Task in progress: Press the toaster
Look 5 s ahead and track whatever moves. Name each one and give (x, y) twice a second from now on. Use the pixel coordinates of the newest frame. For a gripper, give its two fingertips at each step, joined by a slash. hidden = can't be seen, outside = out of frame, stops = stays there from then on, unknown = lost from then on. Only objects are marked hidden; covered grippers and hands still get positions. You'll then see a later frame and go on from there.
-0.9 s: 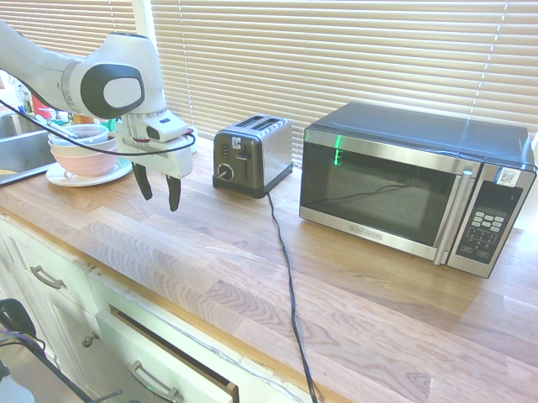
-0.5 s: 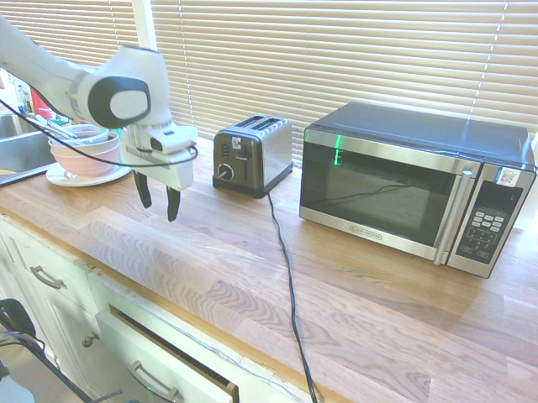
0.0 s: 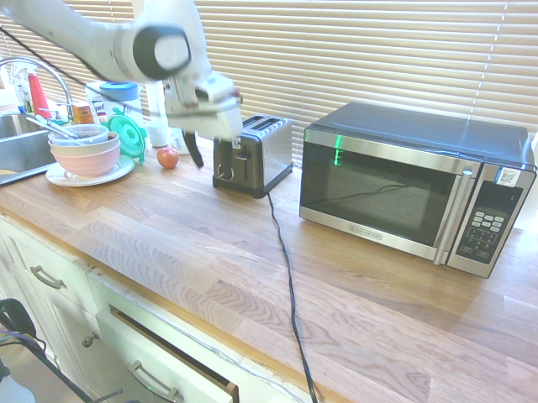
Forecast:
black toaster lever: (241, 158) (241, 158) (241, 158) (241, 158) (241, 158) (241, 158) (241, 158) (242, 163) (242, 168) (242, 173) (242, 175)
gripper: (227, 173)/(202, 166) (232, 152)/(208, 149) (255, 138)/(232, 135) (250, 137)/(227, 134) (250, 145)/(230, 141) (245, 147)/(236, 145) (244, 149)/(242, 149) (243, 153)/(243, 153) (244, 161)/(244, 161) (242, 168)/(242, 168) (242, 167)/(242, 167)

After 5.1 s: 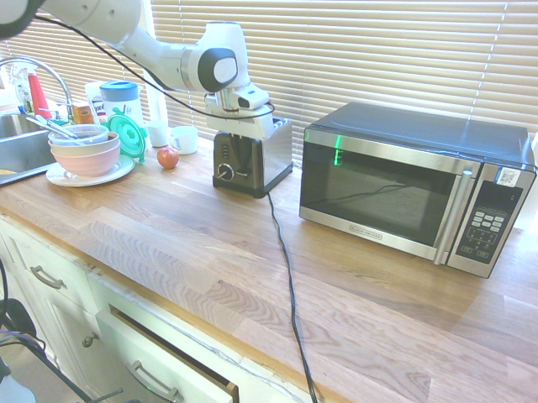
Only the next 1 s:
gripper: (242, 164)/(242, 164) (234, 150)/(234, 150) (212, 185)/(212, 185)

